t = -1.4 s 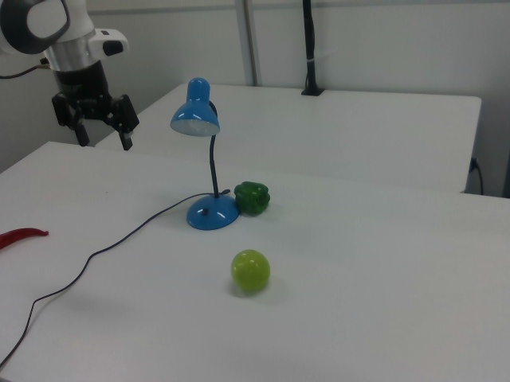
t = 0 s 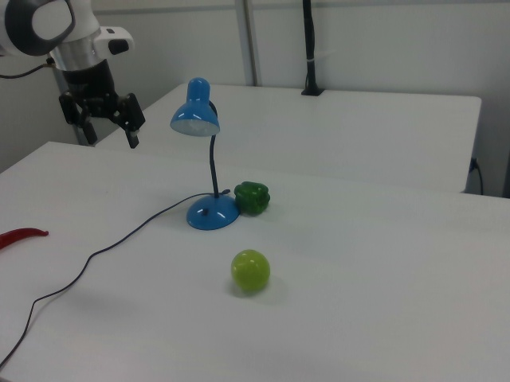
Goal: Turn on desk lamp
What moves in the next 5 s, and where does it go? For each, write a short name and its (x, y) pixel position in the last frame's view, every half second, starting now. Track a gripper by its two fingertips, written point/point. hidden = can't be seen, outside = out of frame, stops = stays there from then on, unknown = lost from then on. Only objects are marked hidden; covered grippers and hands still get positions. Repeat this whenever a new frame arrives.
gripper: (135, 145)/(96, 142) (125, 148)/(114, 147) (120, 154)/(120, 154) (126, 176)/(126, 176) (149, 196)/(148, 196) (169, 205)/(169, 205) (191, 204)/(191, 204) (201, 204)/(201, 204) (206, 205)/(206, 205) (208, 208)/(208, 208) (208, 209)/(208, 209)

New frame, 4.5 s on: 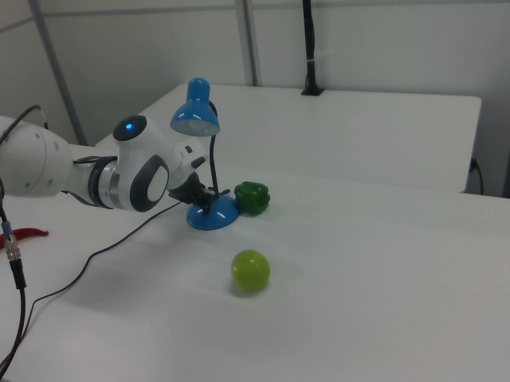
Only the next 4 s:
gripper: (208, 208)/(208, 208) (208, 209)/(208, 209) (207, 208)/(207, 208) (208, 208)/(207, 208) (208, 206)/(208, 206) (197, 207)/(197, 207) (173, 199)/(152, 197) (126, 162)/(92, 154) (131, 150)/(95, 142)

